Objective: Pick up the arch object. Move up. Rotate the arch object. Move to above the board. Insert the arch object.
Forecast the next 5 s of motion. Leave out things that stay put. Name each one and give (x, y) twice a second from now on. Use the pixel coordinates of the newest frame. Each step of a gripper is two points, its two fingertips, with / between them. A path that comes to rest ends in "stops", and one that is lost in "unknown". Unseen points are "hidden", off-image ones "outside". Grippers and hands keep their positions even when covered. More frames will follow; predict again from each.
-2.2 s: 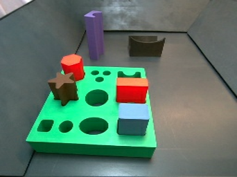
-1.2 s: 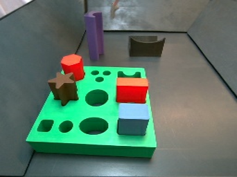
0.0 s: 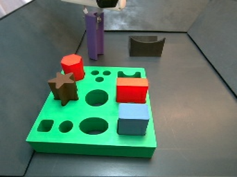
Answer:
purple arch block: (95, 36) (96, 36) (97, 30) (101, 15) (105, 1) (105, 1) (105, 3) (105, 14) (106, 25) (106, 33) (106, 33)
gripper: (99, 29)/(89, 27) (100, 30)/(90, 28) (101, 24)/(91, 22) (105, 3)/(94, 2) outside outside outside (110, 12)/(98, 11) (115, 26)/(95, 26) (118, 13)/(93, 13) (117, 1)/(91, 1)

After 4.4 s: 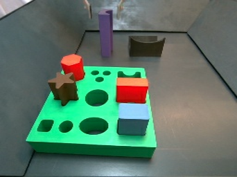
purple arch block: (106, 33) (106, 33) (106, 33) (106, 33) (106, 33) (106, 33) (106, 33) (106, 33) (107, 25) (109, 12) (111, 2)
gripper: (118, 18)/(93, 18) (117, 1)/(91, 1) (116, 2)/(92, 0) (114, 3)/outside (110, 4)/outside (105, 4)/outside (102, 7)/(104, 1) (103, 26)/(105, 18) (105, 22)/(106, 19) (108, 3)/(108, 0) outside

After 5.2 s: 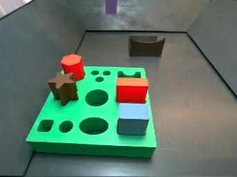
purple arch block: (111, 0) hidden (116, 0) (119, 0) (121, 0) (120, 0) (125, 8) (133, 28) (131, 42) (130, 45) (129, 47)
gripper: outside outside outside outside outside outside outside (146, 16)/(127, 15) (142, 38)/(125, 37) (146, 39)/(129, 39) (140, 40)/(123, 40)

